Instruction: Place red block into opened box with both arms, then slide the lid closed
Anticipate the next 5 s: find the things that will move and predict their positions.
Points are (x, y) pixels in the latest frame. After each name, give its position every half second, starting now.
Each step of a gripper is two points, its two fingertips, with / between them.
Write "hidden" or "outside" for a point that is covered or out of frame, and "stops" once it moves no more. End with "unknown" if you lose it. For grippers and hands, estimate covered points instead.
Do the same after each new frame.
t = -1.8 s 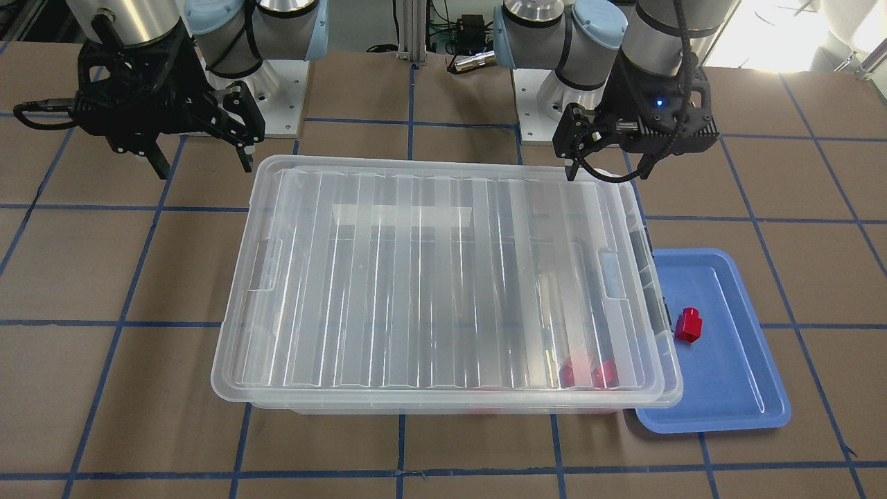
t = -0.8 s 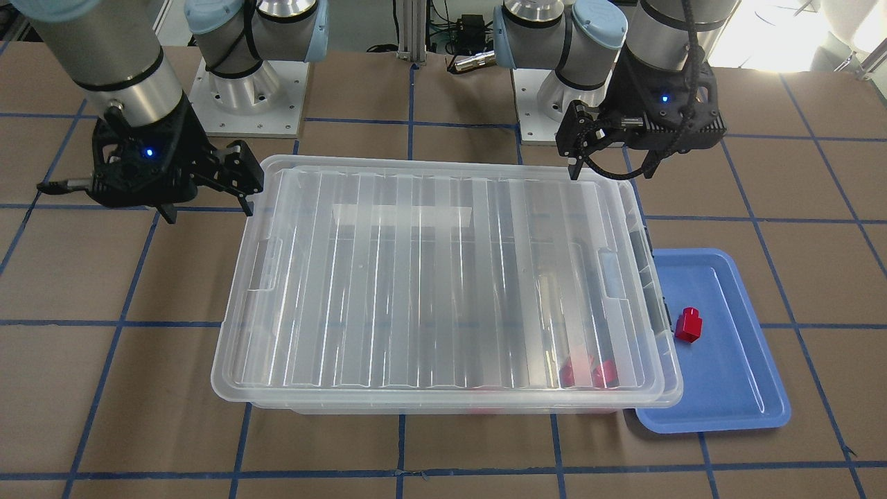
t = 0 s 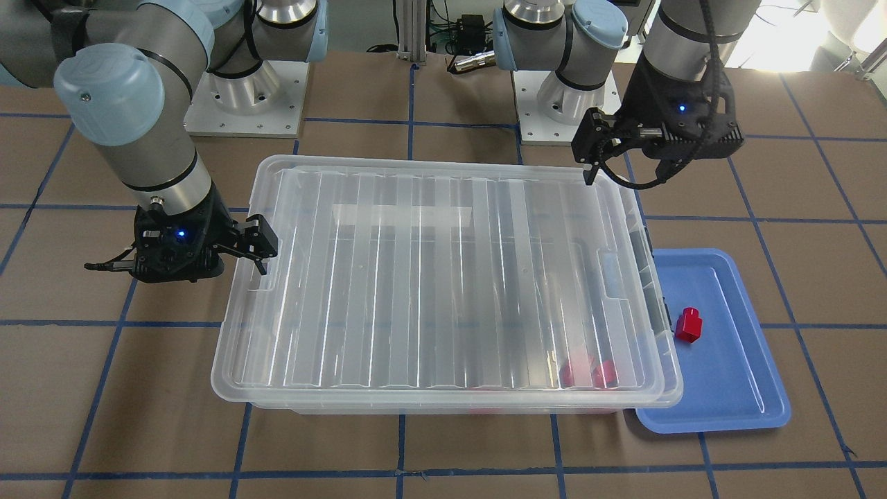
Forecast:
clear plastic lid: (439, 276) (427, 276) (413, 276) (377, 276) (344, 276) (313, 276) (310, 276) stops
red block: (689, 326) (689, 326) (689, 326) (689, 326) (689, 326) (689, 325) (707, 316) (725, 306) (678, 288) (609, 275) (579, 277)
robot's left gripper: (657, 181)/(591, 182) (725, 217)/(665, 215) (752, 280)/(697, 267) (735, 305)/(686, 291) (719, 317)/(673, 303) (710, 329)/(668, 317) (696, 331)/(678, 326) (726, 321)/(706, 315) (700, 288)/(678, 284) (598, 269)/(578, 268) (568, 275)/(550, 274)
robot's right gripper: (262, 269)/(198, 275) (252, 273)/(189, 279) (224, 277)/(159, 280) (186, 278)/(119, 279) (139, 278)/(70, 278) (116, 276)/(46, 276) (107, 274)/(38, 273) (101, 252)/(27, 253) (129, 190)/(54, 189) (203, 187)/(129, 184) (233, 197)/(158, 192)

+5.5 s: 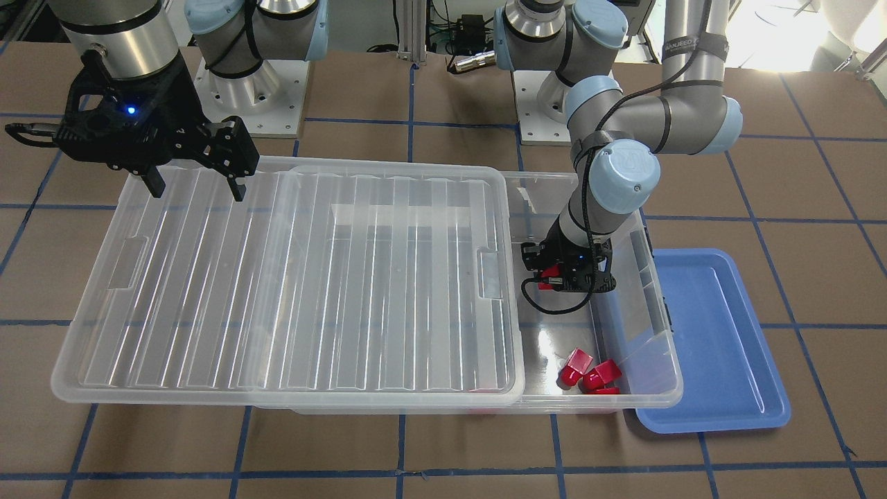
clear plastic lid: (305, 276) (305, 276) (305, 276) (305, 276) (305, 276) (316, 276) (334, 276) (373, 276) (414, 277) (439, 278) (444, 278)
robot's left gripper: (554, 275)/(536, 275) (553, 277)/(534, 276) (580, 277)/(535, 277) (618, 246)/(560, 247) (644, 190)/(578, 190) (647, 174)/(580, 172) stops
robot's right gripper: (238, 196)/(164, 192) (239, 196)/(165, 193) (218, 200)/(143, 198) (87, 214)/(8, 219) (68, 237)/outside (91, 244)/(27, 245) (127, 250)/(65, 250) (179, 256)/(119, 257) (214, 259)/(155, 261) (240, 259)/(180, 265) (215, 243)/(146, 248)

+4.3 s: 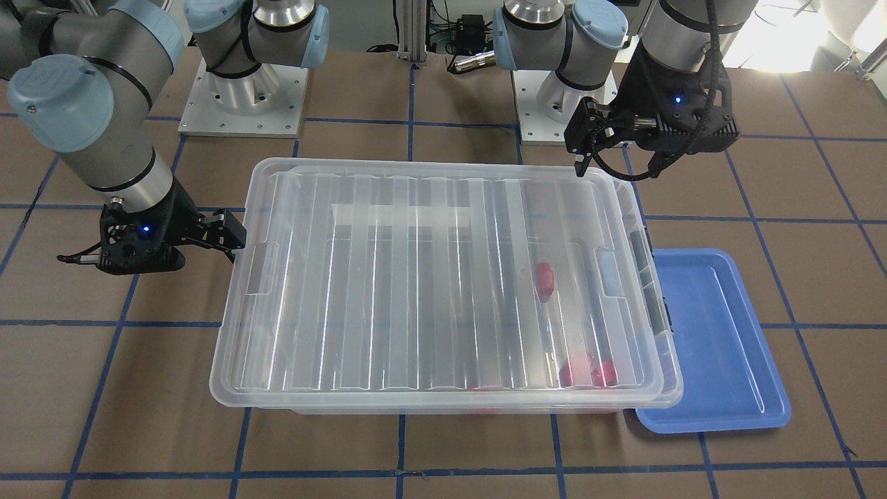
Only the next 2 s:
robot's right gripper: (233, 259)/(173, 263) (229, 260)/(166, 266) (209, 200)/(136, 204) (236, 184)/(161, 185) (241, 188)/(166, 189)

